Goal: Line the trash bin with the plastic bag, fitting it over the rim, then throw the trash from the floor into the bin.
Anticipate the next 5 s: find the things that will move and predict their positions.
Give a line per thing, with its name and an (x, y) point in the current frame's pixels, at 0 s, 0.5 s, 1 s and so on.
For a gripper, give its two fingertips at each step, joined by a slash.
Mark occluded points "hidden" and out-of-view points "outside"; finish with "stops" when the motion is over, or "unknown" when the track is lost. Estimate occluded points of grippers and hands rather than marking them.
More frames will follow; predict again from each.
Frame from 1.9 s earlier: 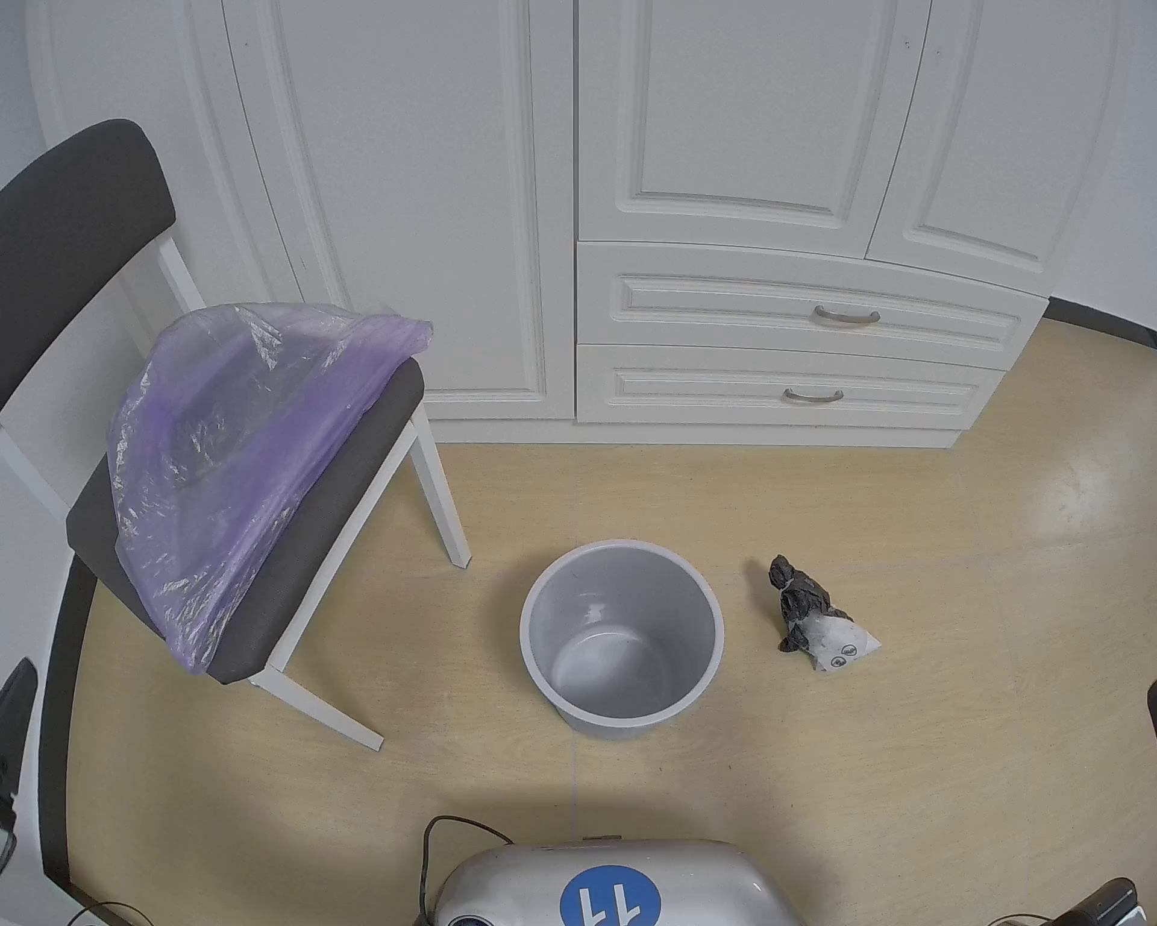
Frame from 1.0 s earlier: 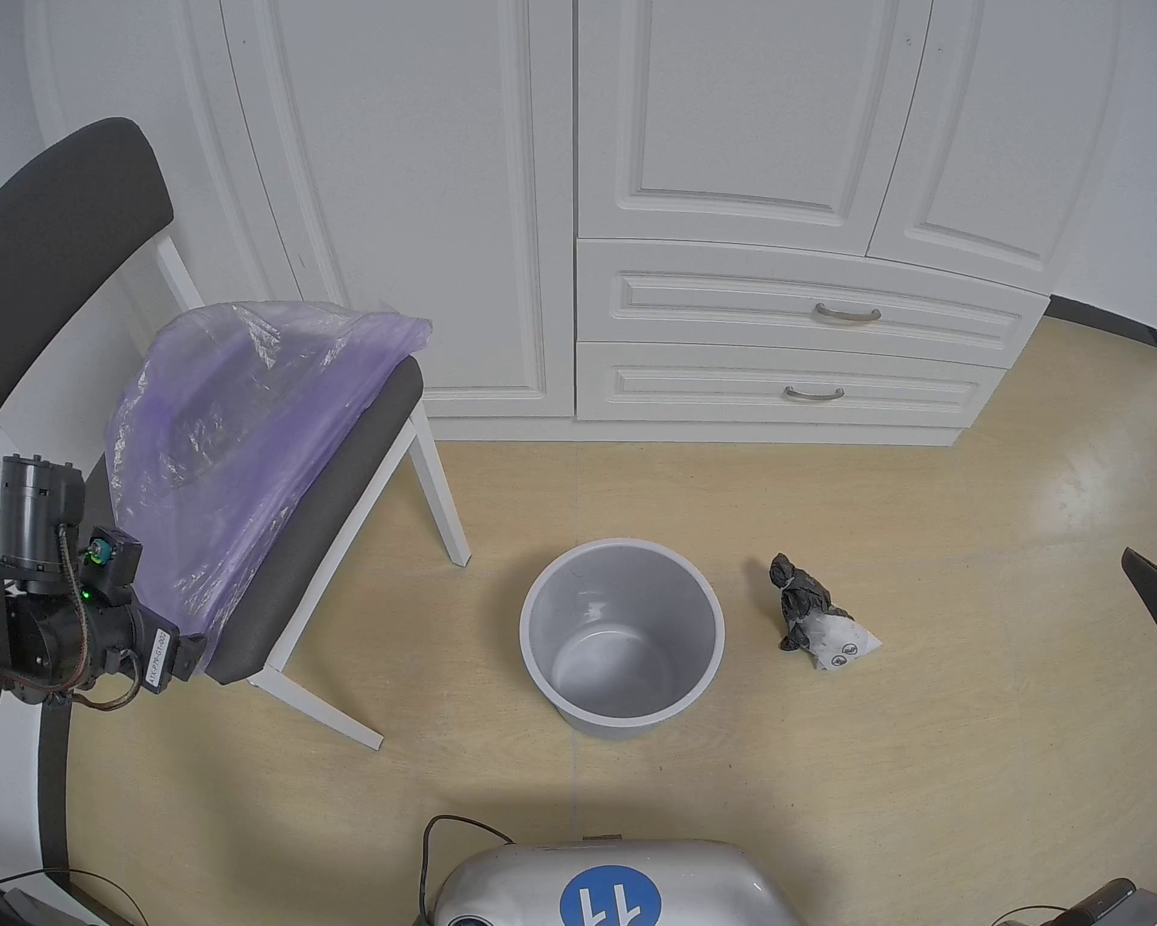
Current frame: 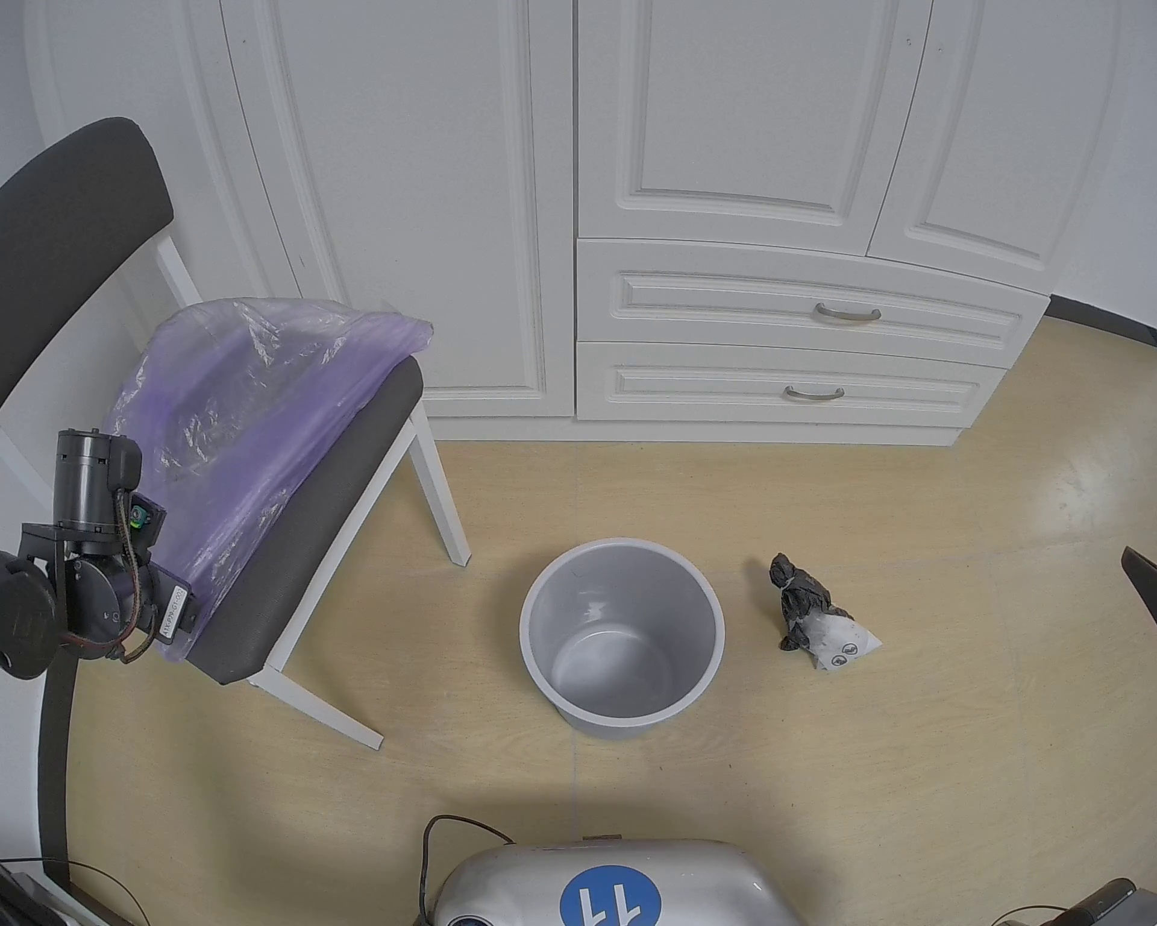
purple plastic bag: (240, 441) (247, 414) (253, 397) (250, 396) (248, 401) (266, 409) (295, 415) (372, 438) (420, 460) (412, 474) (434, 385)
robot's left gripper: (104, 546)/(186, 596) (87, 503)/(171, 545) (95, 459)/(182, 491) (112, 459)/(170, 480) (139, 489)/(144, 490) (157, 451)/(162, 451) (208, 377)/(214, 376) (204, 325)/(209, 323) (149, 234)/(152, 230) (135, 205)/(137, 200) (124, 183)/(126, 178)
robot's right gripper: (1127, 556)/outside (1123, 568)/outside (1125, 571)/outside (1127, 570)/outside (1117, 586)/outside (1067, 498)/(1120, 457) (942, 455)/(1013, 441) (836, 560)/(925, 533) (734, 643)/(837, 613) (707, 556)/(810, 570) (731, 432)/(801, 495)

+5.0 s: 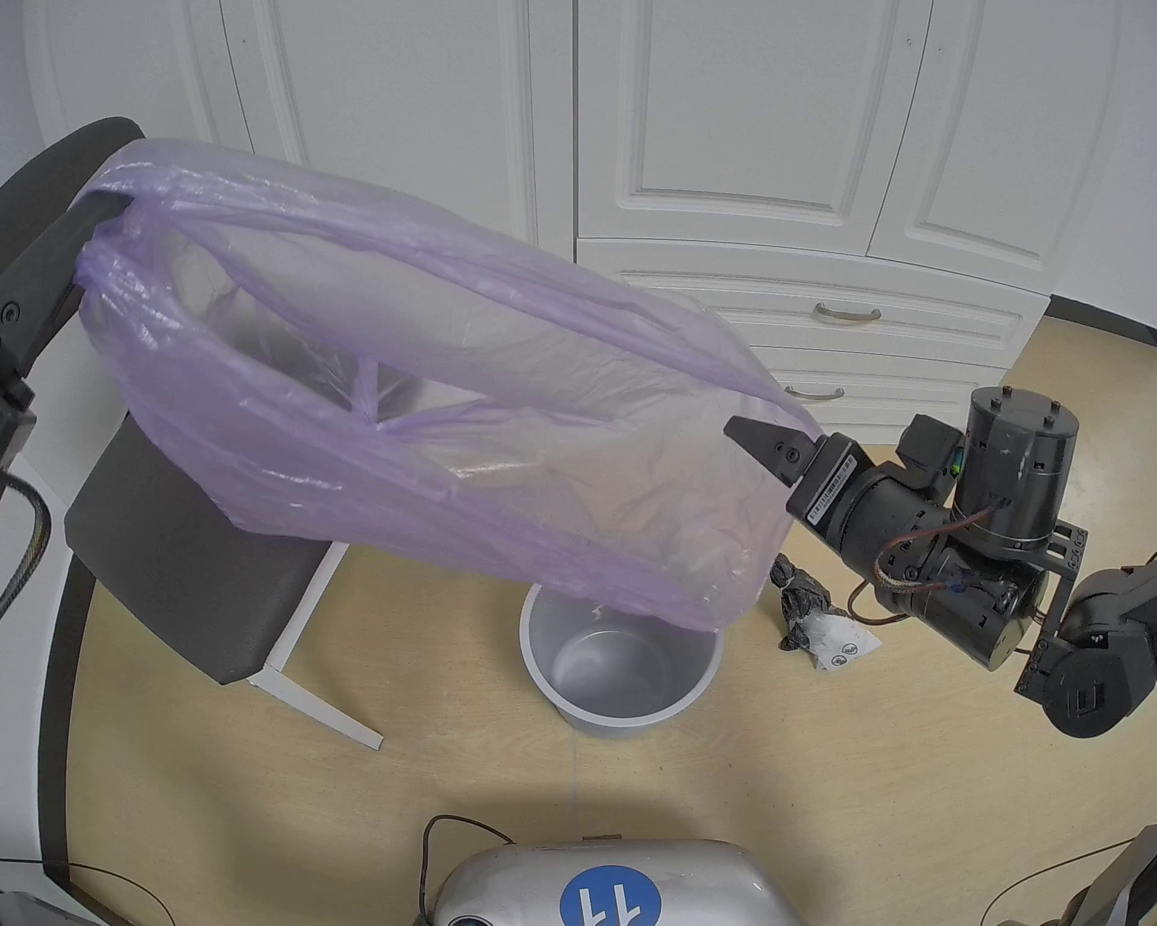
purple plastic bag: (434, 385) (376, 380) (347, 405) (350, 433) (380, 426) (399, 408) (405, 410) (409, 426) (448, 452) (567, 526) (685, 600)
robot's left gripper: (124, 183)/(126, 178) (114, 147)/(115, 140) (138, 139)/(140, 132) (185, 112)/(189, 105) (203, 114)/(207, 106) (202, 115)/(205, 107) (216, 116)/(219, 108) (222, 120)/(226, 112) (243, 165)/(248, 159) (388, 531)/(396, 533) (400, 619)/(407, 622)
robot's right gripper: (731, 432)/(801, 495) (686, 474)/(746, 539) (611, 570)/(678, 614) (587, 601)/(655, 636) (575, 627)/(649, 653) (593, 592)/(666, 623) (593, 565)/(665, 602) (619, 599)/(641, 607) (676, 593)/(681, 593) (795, 572)/(799, 572) (927, 513)/(932, 513)

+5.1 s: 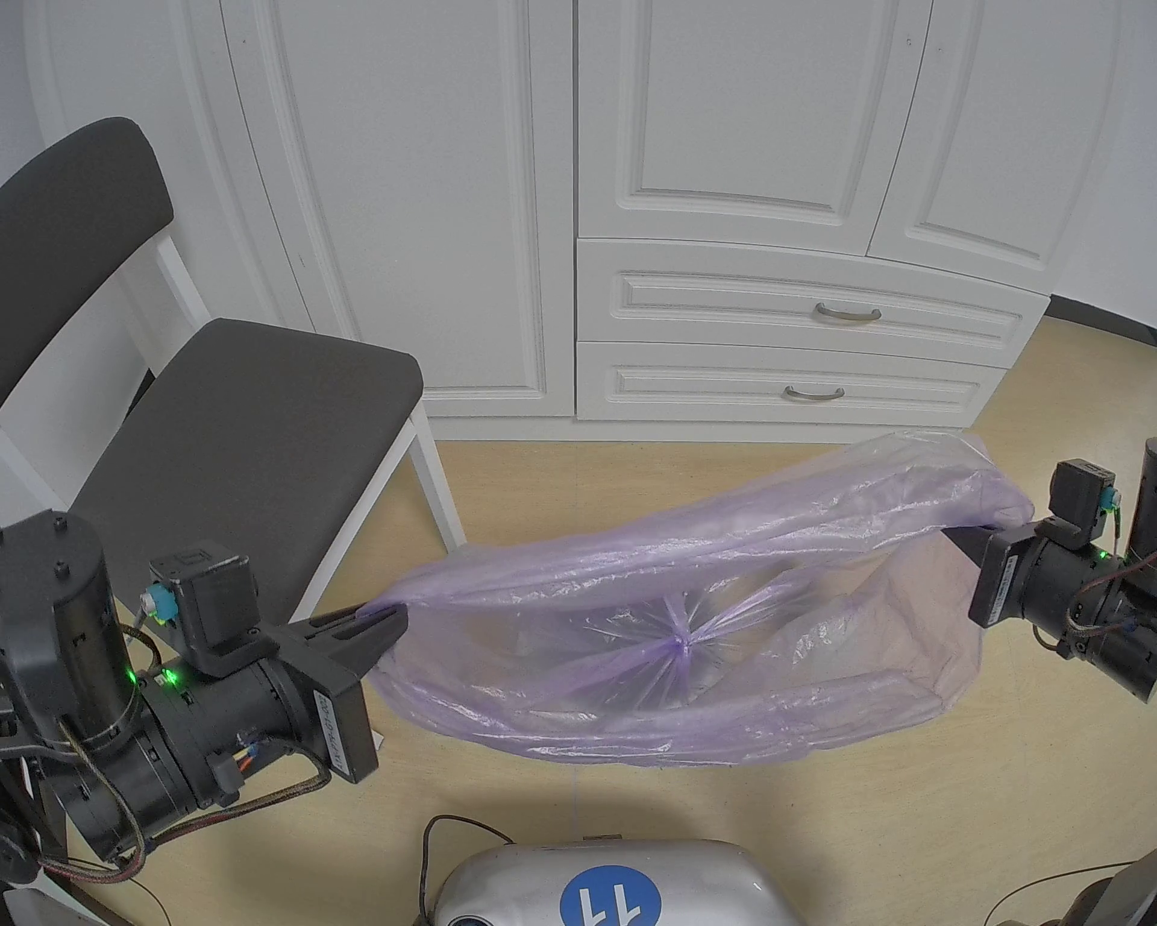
purple plastic bag: (709, 615) (698, 651) (705, 691) (678, 666) (694, 672) (712, 685) (709, 643) (700, 567) (646, 605) (644, 626) (650, 622)
robot's left gripper: (396, 613)/(403, 616) (373, 554)/(380, 556) (381, 570)/(388, 574) (341, 561)/(348, 565) (371, 593)/(377, 598) (429, 617)/(436, 622) (521, 572)/(529, 576) (650, 530)/(658, 531) (667, 555)/(674, 555) (652, 554)/(657, 553) (664, 556)/(669, 554)
robot's right gripper: (942, 520)/(947, 519) (983, 640)/(987, 636) (1005, 689)/(1009, 684) (1025, 699)/(1028, 693) (1027, 672)/(1030, 666) (999, 655)/(1003, 650) (895, 625)/(899, 620) (800, 555)/(804, 551) (684, 604)/(688, 602) (687, 611)/(691, 610) (700, 593)/(703, 593)

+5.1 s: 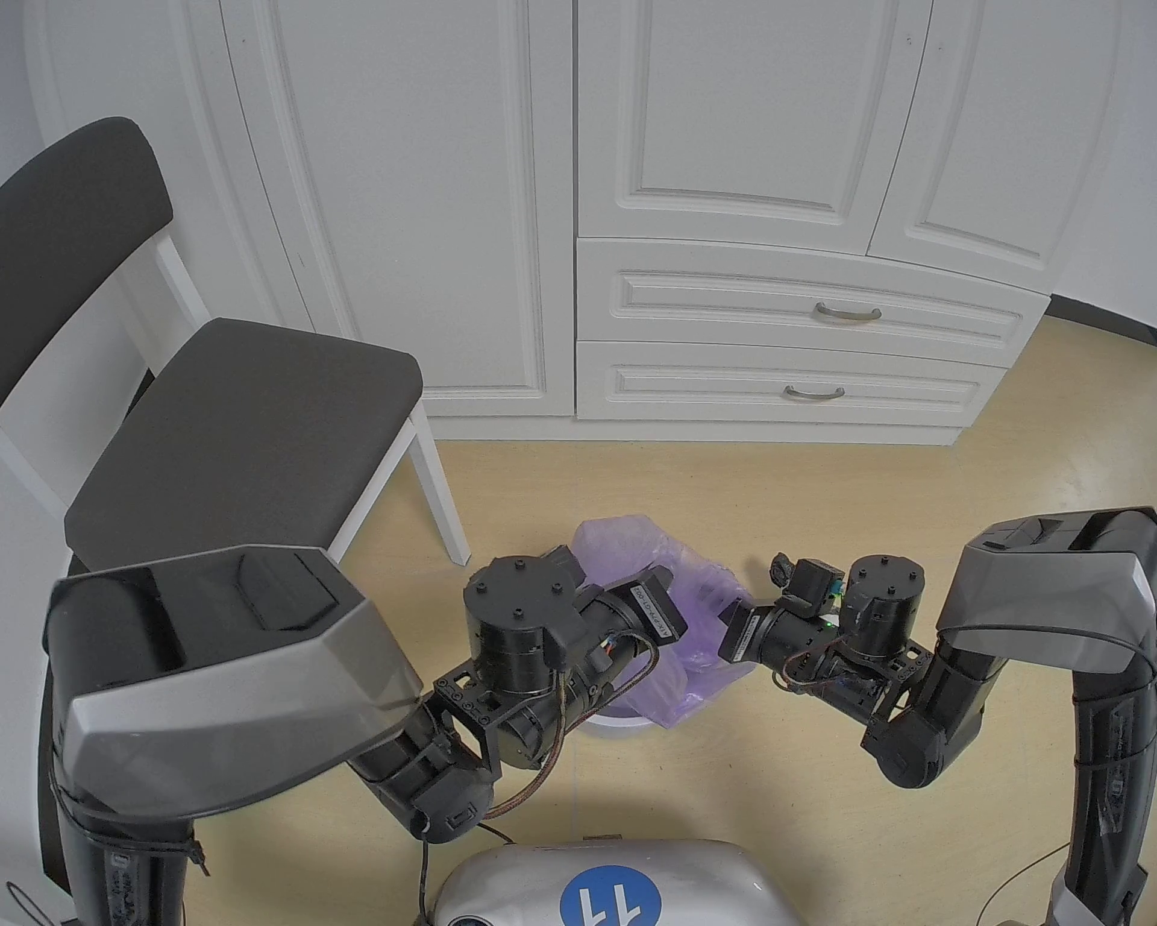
purple plastic bag: (651, 620) (639, 623) (623, 624) (619, 620) (628, 624) (640, 630) (651, 635) (654, 655) (647, 669) stops
robot's left gripper: (667, 563)/(671, 561) (631, 553)/(634, 551) (590, 574)/(593, 572) (607, 572)/(611, 570) (554, 627)/(558, 626) (520, 620)/(524, 619) (454, 604)/(458, 604) (458, 621)/(463, 622) (478, 626)/(483, 626) (470, 635)/(474, 636) (479, 619)/(484, 620)
robot's right gripper: (699, 591)/(702, 591) (688, 589)/(691, 590) (624, 539)/(627, 541) (653, 572)/(655, 573) (713, 579)/(716, 578) (794, 600)/(798, 598) (836, 639)/(839, 636) (846, 672)/(849, 669) (821, 682)/(824, 678) (818, 693)/(821, 690) (785, 731)/(835, 665)

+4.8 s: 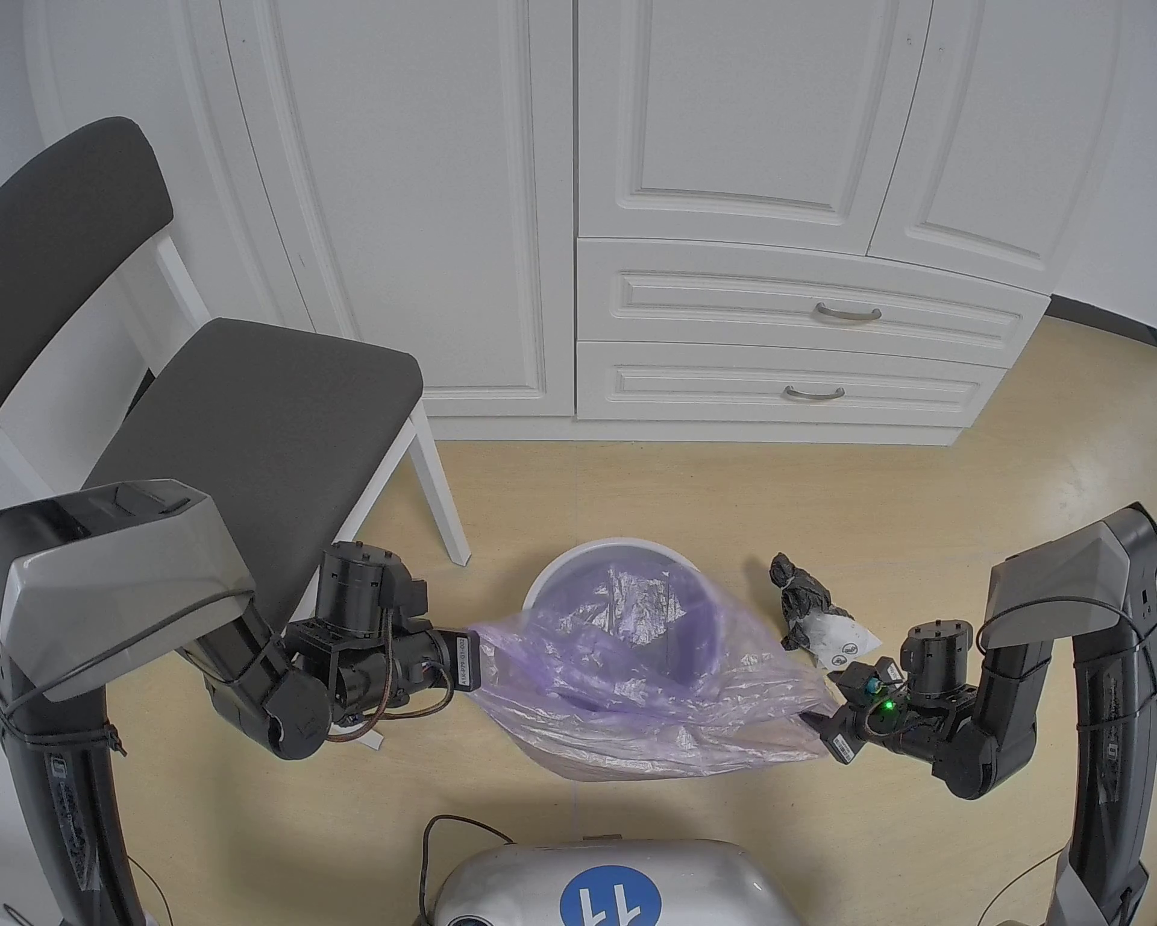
purple plastic bag: (642, 673) (644, 684) (642, 682) (641, 682) (636, 682) (626, 682) (621, 682) (619, 682) (621, 681) (627, 681) (630, 677)
robot's left gripper: (473, 638)/(477, 638) (485, 606)/(490, 606) (486, 609)/(491, 609) (483, 607)/(487, 608) (475, 614)/(480, 615) stops
robot's right gripper: (803, 714)/(830, 681) (779, 772)/(820, 694) (786, 775)/(815, 699) (791, 695)/(838, 638) (675, 626)/(754, 577) (562, 632)/(647, 579) (567, 654)/(649, 595) (595, 720)/(670, 648) (590, 721)/(662, 654) (626, 702)/(666, 666) (660, 618)/(664, 615)

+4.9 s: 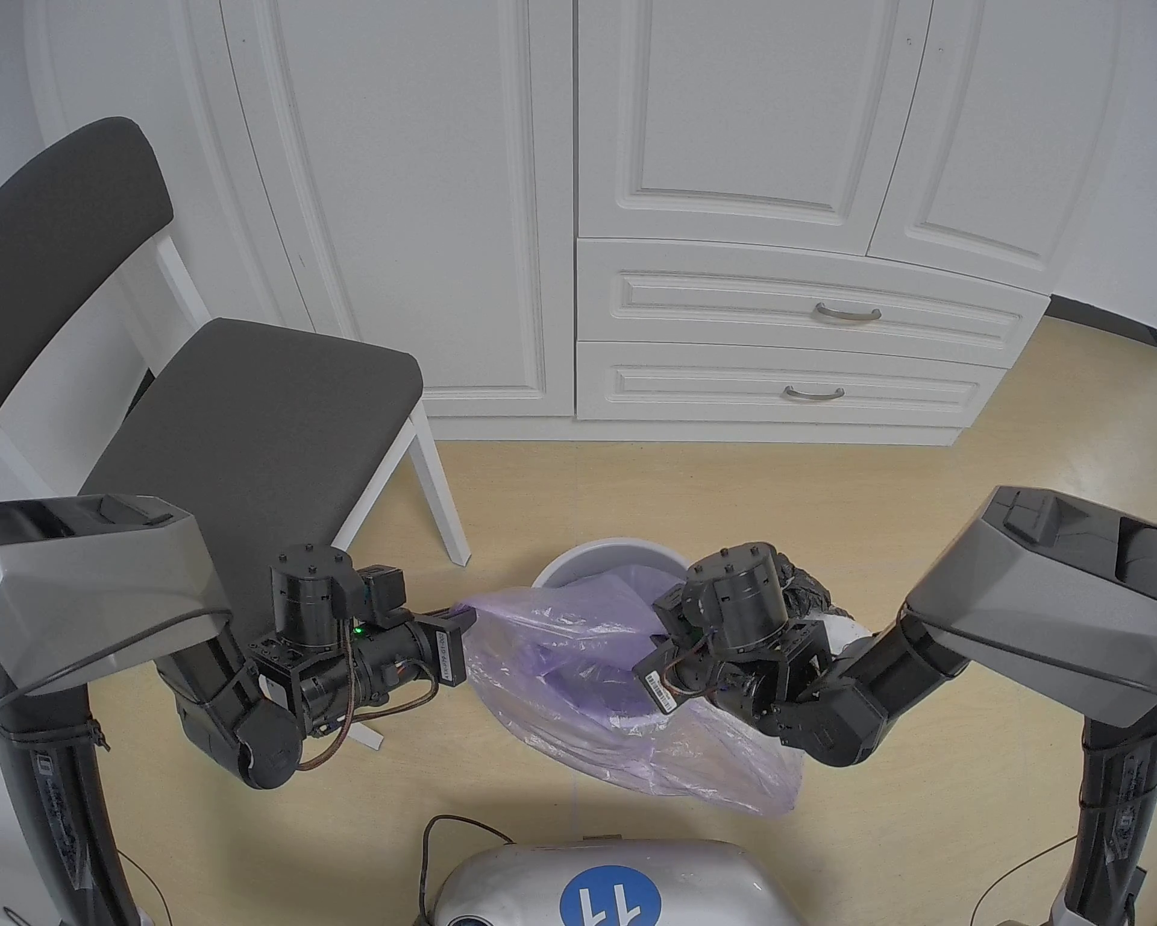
purple plastic bag: (631, 680) (626, 665) (622, 650) (607, 621) (615, 617) (632, 625) stops
robot's left gripper: (469, 613)/(474, 613) (477, 600)/(481, 600) (482, 588)/(486, 588) (451, 567)/(455, 567) (485, 583)/(489, 583) (512, 602)/(516, 601) (478, 606)/(538, 602) (461, 600)/(536, 596) (454, 571)/(534, 565) (457, 538)/(537, 523) (453, 531)/(530, 510)
robot's right gripper: (656, 634)/(660, 631) (662, 578)/(666, 576) (642, 580)/(646, 577) (669, 492)/(673, 491) (698, 515)/(702, 514) (701, 512)/(705, 510) (682, 531)/(766, 506) (719, 590)/(804, 579) (740, 576)/(819, 574) (744, 531)/(818, 541) (731, 541)/(800, 556)

